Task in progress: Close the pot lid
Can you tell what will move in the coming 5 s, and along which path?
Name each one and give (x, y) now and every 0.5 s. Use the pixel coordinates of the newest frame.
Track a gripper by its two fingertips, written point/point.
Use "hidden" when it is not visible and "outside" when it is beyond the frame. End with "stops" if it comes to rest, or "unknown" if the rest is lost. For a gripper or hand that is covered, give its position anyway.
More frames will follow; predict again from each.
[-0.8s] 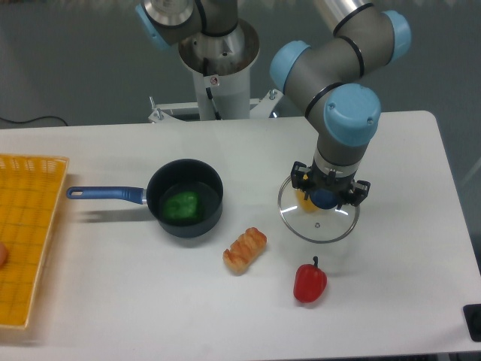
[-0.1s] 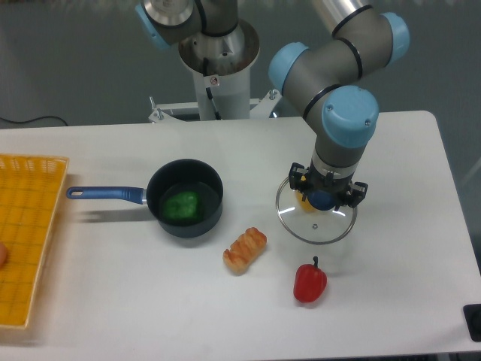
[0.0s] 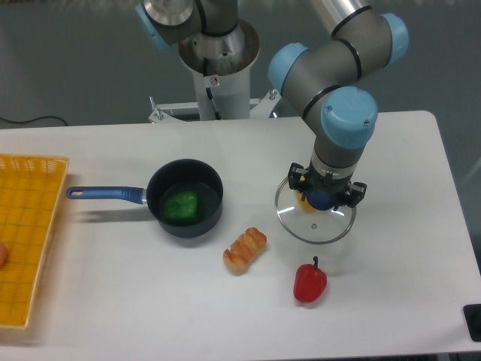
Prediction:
glass pot lid with blue knob: (316, 209) (307, 212) (281, 213) (248, 211) (215, 204) (194, 195) (186, 190) (186, 190) (184, 193) stops
gripper: (330, 206)/(309, 199) (321, 209)/(300, 203) (295, 216)/(275, 209) (257, 208)/(237, 201) (222, 202)/(203, 194) (198, 195)/(180, 186) (192, 191)/(175, 182) (193, 190)/(176, 181) (190, 195)/(173, 186) stops

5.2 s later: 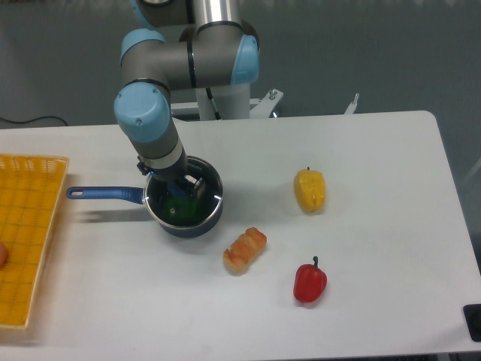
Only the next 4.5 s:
gripper: (189, 194)/(172, 184) (189, 193)/(172, 184) (191, 193)/(174, 183) (186, 192)/(169, 182) (186, 192)/(169, 181) (186, 192)/(169, 182) (187, 193)/(168, 181) (196, 195)/(164, 176) (195, 198)/(162, 179) (214, 210)/(179, 192)

